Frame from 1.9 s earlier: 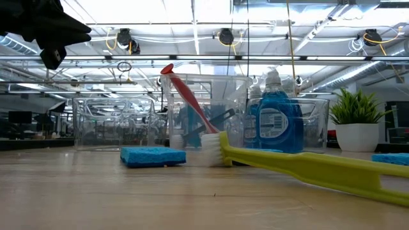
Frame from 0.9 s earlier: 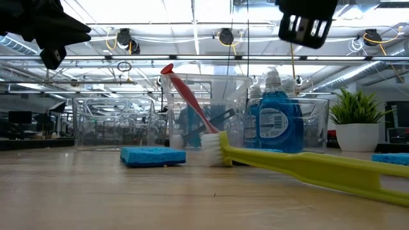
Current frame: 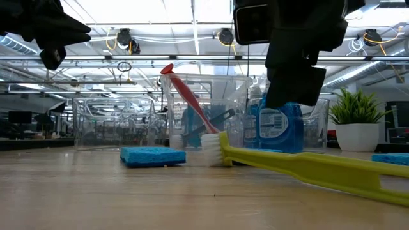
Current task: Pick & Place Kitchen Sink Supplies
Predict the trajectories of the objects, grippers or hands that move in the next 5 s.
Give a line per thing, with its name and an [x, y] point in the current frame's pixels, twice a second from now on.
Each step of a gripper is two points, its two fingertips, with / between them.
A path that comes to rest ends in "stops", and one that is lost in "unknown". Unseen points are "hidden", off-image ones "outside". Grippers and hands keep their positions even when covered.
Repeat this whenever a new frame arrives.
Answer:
yellow-green dish brush: [308, 167] [308, 167] [308, 167] [309, 165] [309, 164] [300, 158] hidden hidden hidden [204, 5] [206, 29]
robot's right gripper: [274, 57]/[274, 93] [277, 89]/[280, 114] [265, 115]/[269, 134] [264, 128]/[268, 142] [267, 163]/[272, 171] [280, 164]/[280, 165] outside outside outside outside [196, 37]/[196, 38]

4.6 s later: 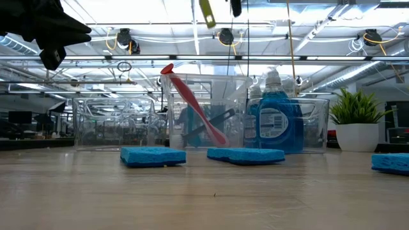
yellow-green dish brush: [204, 5] [207, 34] [210, 64] [210, 84] [206, 91] [204, 97] [201, 113] [200, 125] stops
robot's right gripper: outside [196, 48]/[196, 49] [204, 75]/[205, 75] [204, 77]/[204, 77] [196, 87]/[197, 88] [188, 79]/[196, 85] [178, 11]/[182, 25] outside outside outside outside

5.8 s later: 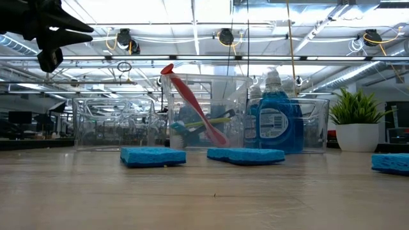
blue sponge: hidden hidden hidden [400, 16] hidden hidden hidden hidden [156, 10] [156, 17] [155, 19]
robot's left gripper: [93, 37]/[93, 30] [93, 38]/[93, 30] [93, 38]/[92, 30] [93, 37]/[93, 30] [93, 38]/[93, 30] [94, 35]/[93, 28] [94, 33]/[94, 26] [101, 17]/[100, 10] [119, 6]/outside [138, 14]/outside [153, 23]/[160, 12]
robot's right gripper: outside outside outside outside outside outside outside outside [166, 11]/[166, 11] [165, 22]/[165, 22] [164, 21]/[164, 21]

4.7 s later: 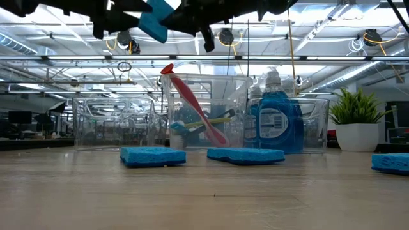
blue sponge: [156, 20] [154, 19] [142, 25] [136, 57] [131, 89] [127, 114] [127, 118] [128, 137] [125, 141] [122, 144] [122, 144]
robot's left gripper: [146, 20]/[152, 6] [158, 21]/[161, 17] [146, 31]/[146, 30] [126, 69]/[127, 69] [125, 108]/[126, 108] [128, 118]/[129, 118] [128, 117]/[134, 115] [129, 101]/[139, 94] [131, 44]/[133, 23] [121, 32]/[120, 8] [120, 38]/[120, 16]
robot's right gripper: [165, 23]/[165, 23] [164, 21]/[164, 21] [165, 11]/[168, 17] outside outside outside outside outside outside outside outside

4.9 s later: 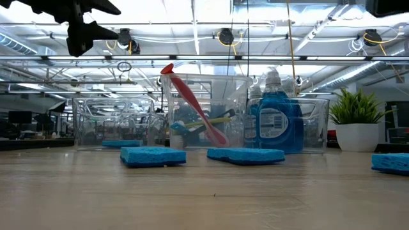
blue sponge: [398, 164] [398, 164] [398, 164] [398, 164] [398, 164] [398, 164] [397, 164] [397, 164] [396, 164] [392, 164] [388, 164]
robot's left gripper: [120, 36]/[120, 13] [118, 45]/[118, 24] [117, 44]/[117, 24] [115, 48]/[115, 28] stops
robot's right gripper: outside outside outside outside/[393, 17] outside outside/[402, 60] outside outside outside outside outside

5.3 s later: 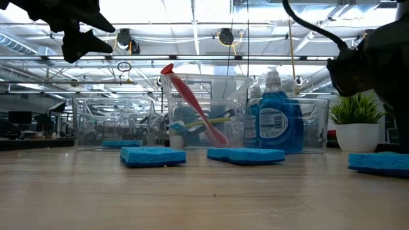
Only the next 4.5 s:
blue sponge: [385, 164] [293, 71] [194, 4] [192, 7] [189, 10] [188, 12] [187, 14] [166, 34] [140, 60] [119, 80]
robot's left gripper: [114, 50]/[114, 31] [116, 50]/[117, 29] [149, 15]/outside [162, 10]/outside [172, 12]/outside [190, 18]/outside [191, 15]/[192, 13] [167, 24]/[168, 24] [120, 51]/[120, 51] [125, 92]/[126, 92]
robot's right gripper: [400, 168]/[401, 168] [247, 4]/[247, 4] outside [196, 6]/[196, 6] [194, 11]/[194, 11] [195, 11]/[195, 11] [195, 12]/[195, 12] [193, 7]/[198, 14] outside outside

